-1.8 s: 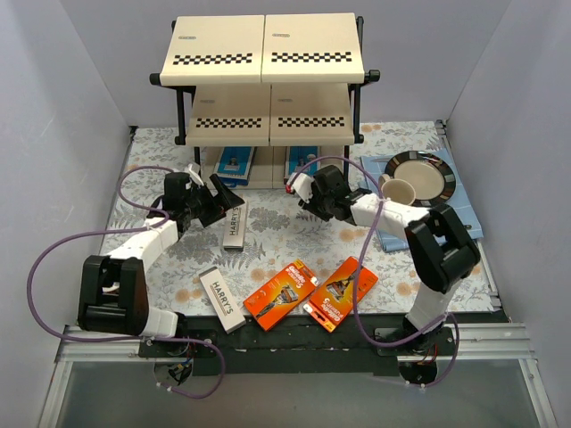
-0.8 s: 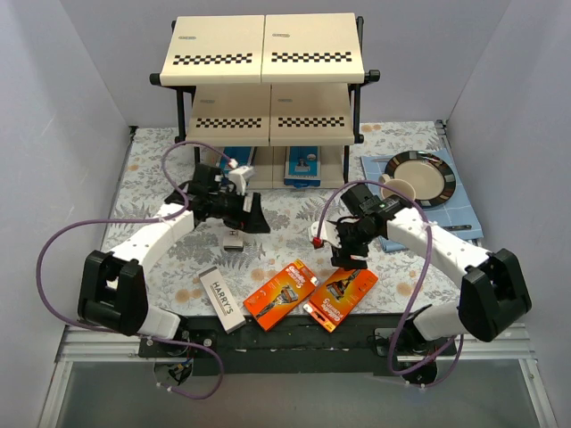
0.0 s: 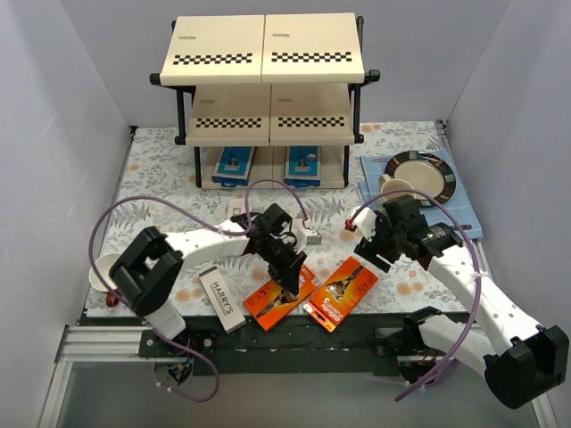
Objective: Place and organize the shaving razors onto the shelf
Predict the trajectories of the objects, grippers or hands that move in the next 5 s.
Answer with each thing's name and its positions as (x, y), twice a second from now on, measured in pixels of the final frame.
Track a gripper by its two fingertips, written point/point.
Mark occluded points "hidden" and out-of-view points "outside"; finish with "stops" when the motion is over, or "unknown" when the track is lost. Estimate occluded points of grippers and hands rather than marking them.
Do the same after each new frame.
orange Gillette razor pack: (281, 296) (273, 277) (261, 249) (260, 244) (260, 244) (260, 244) (260, 244) (260, 244) (263, 244) stops
orange Gillette razor pack: (341, 293) (341, 293) (341, 293) (339, 293) (333, 287) (328, 274) (325, 264) (325, 263) (325, 263) (327, 262) (332, 254)
robot's left gripper: (298, 293)/(298, 294) (297, 289)/(298, 289) (254, 228)/(255, 229) (299, 263)/(302, 265) (313, 260)/(315, 261) (316, 246)/(318, 247) (296, 244)/(305, 249) (289, 289)/(297, 289) (302, 287)/(308, 286) (303, 288)/(304, 288) (313, 277)/(314, 277)
robot's right gripper: (371, 261)/(382, 239) (365, 255)/(376, 234) (368, 271)/(373, 251) (377, 302)/(376, 297) (353, 267)/(354, 263) (353, 257)/(353, 253) (345, 235)/(355, 218) (341, 249)/(355, 238) (345, 251)/(359, 244) (343, 251)/(358, 250) (340, 254)/(352, 260)

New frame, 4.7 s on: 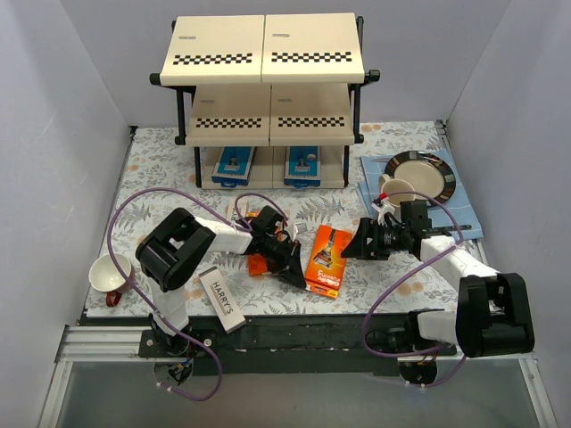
orange Gillette razor pack: (327, 261) (334, 251) (336, 247) (338, 240) (342, 217) (338, 164) (323, 150) (313, 131) (309, 125) (309, 126) (309, 115)
tall cream patterned mug: (395, 198) (395, 198) (395, 198) (395, 198) (394, 192) (385, 185) (382, 181) stops
robot's left gripper: (305, 286)/(306, 286) (316, 272)/(317, 272) (320, 271)/(321, 270) (325, 271)/(326, 271) (299, 250)/(304, 249) (277, 222)/(283, 224) (283, 215)/(284, 215) (308, 227)/(309, 228) (317, 191)/(318, 192) (318, 169)/(319, 170) (320, 146)/(321, 147)
robot's right gripper: (341, 254)/(356, 256) (341, 254)/(352, 261) (344, 252)/(350, 261) (346, 253)/(349, 258) (353, 233)/(355, 237) (343, 176)/(345, 178) (337, 173)/(339, 175) (326, 151)/(328, 154) (318, 137)/(322, 142) (327, 140)/(335, 149) (360, 143)/(371, 152)

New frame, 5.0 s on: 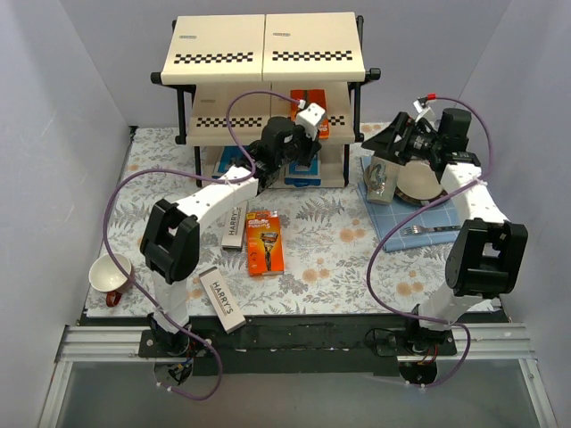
tall cream patterned mug: (382, 179) (382, 179) (382, 179) (380, 182) (376, 192) (377, 196) (384, 198) (391, 199) stops
robot's left gripper: (319, 145)/(320, 146) (316, 156)/(317, 156) (305, 177)/(306, 177) (305, 178)/(307, 179) (304, 184)/(305, 185) (303, 187)/(304, 188) (305, 187)/(307, 188) (307, 190)/(308, 191) (301, 190)/(309, 195) (267, 233)/(280, 235) (240, 251)/(242, 251)
robot's right gripper: (362, 144)/(374, 152) (378, 143)/(395, 133) (380, 155)/(394, 141) (382, 167)/(387, 159) (367, 185)/(367, 183) (378, 199)/(379, 197) (389, 201)/(389, 200) (393, 202)/(394, 200) (396, 206)/(398, 191) (342, 219)/(346, 187) (316, 232)/(322, 220)

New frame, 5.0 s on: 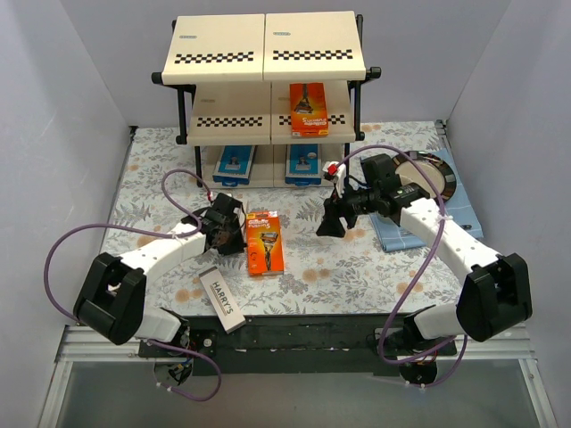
orange Gillette razor pack: (265, 243) (292, 235) (295, 232) (297, 233) (301, 245) (302, 261) (301, 259) (298, 255) (297, 255) (305, 256) (313, 244)
robot's left gripper: (241, 250)/(242, 250) (294, 264)/(295, 264) (262, 222)/(280, 224) (259, 220)/(266, 219) (267, 248)/(273, 246) (267, 230)/(277, 229) (271, 234)/(280, 233) (264, 260)/(275, 257) (261, 271)/(270, 268) (274, 267)/(275, 266) (285, 249)/(286, 248)
robot's right gripper: (316, 232)/(322, 218) (320, 233)/(327, 226) (316, 240)/(330, 230) (313, 238)/(328, 229) (320, 248)/(329, 245) (333, 262)/(333, 262) (332, 279)/(332, 279) (333, 245)/(333, 245) (320, 252)/(338, 249) (317, 256)/(329, 258) (317, 253)/(326, 264)

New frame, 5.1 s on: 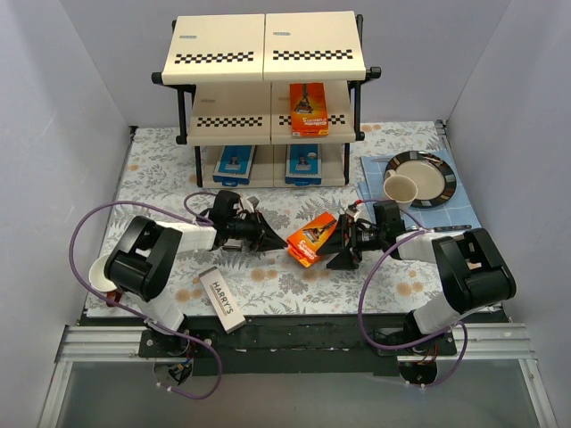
orange Gillette razor pack: (315, 239) (316, 233) (313, 229) (318, 229) (319, 225) (319, 217) (321, 214) (324, 212) (319, 208) (296, 193) (253, 166)
robot's left gripper: (287, 246)/(288, 245) (302, 254)/(304, 252) (291, 259)/(300, 248) (306, 248)/(311, 240) (312, 252)/(317, 244) (305, 230)/(308, 226) (304, 241)/(310, 233) (308, 241)/(313, 233) (312, 237)/(315, 232) (265, 206)/(266, 203) (223, 182)/(223, 179)
robot's right gripper: (316, 252)/(326, 265) (315, 242)/(321, 248) (321, 240)/(324, 243) (322, 238)/(324, 241) (322, 231)/(324, 234) (323, 231)/(326, 233) (327, 228)/(329, 231) (328, 227)/(330, 230) (327, 226)/(330, 229) (329, 198)/(338, 203) (330, 203)/(340, 207)

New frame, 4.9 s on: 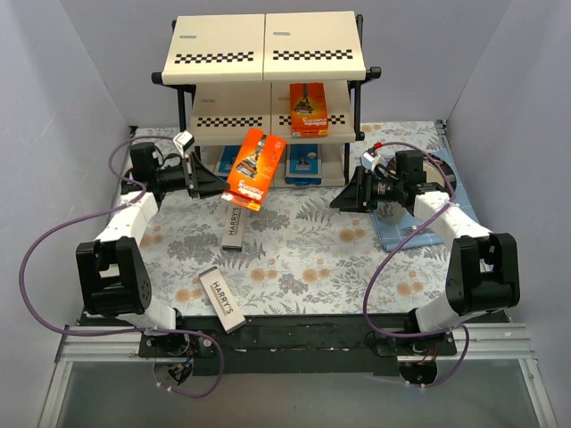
orange Gillette razor pack: (254, 169) (242, 140) (230, 110) (227, 109) (226, 112) (228, 112) (236, 111) (236, 111) (236, 111) (233, 105) (233, 103)
robot's left gripper: (230, 188)/(230, 185) (192, 144)/(192, 140) (212, 131)/(212, 127) (212, 131)/(213, 122) (211, 139)/(214, 126) (205, 137)/(205, 136) (222, 131)/(222, 130) (229, 136)/(230, 135) (241, 136)/(242, 135) (224, 128)/(224, 127) (217, 123)/(218, 122)
robot's right gripper: (330, 204)/(339, 208) (332, 203)/(342, 206) (333, 203)/(344, 205) (334, 207)/(346, 209) (335, 207)/(346, 209) (337, 210)/(348, 212) stops

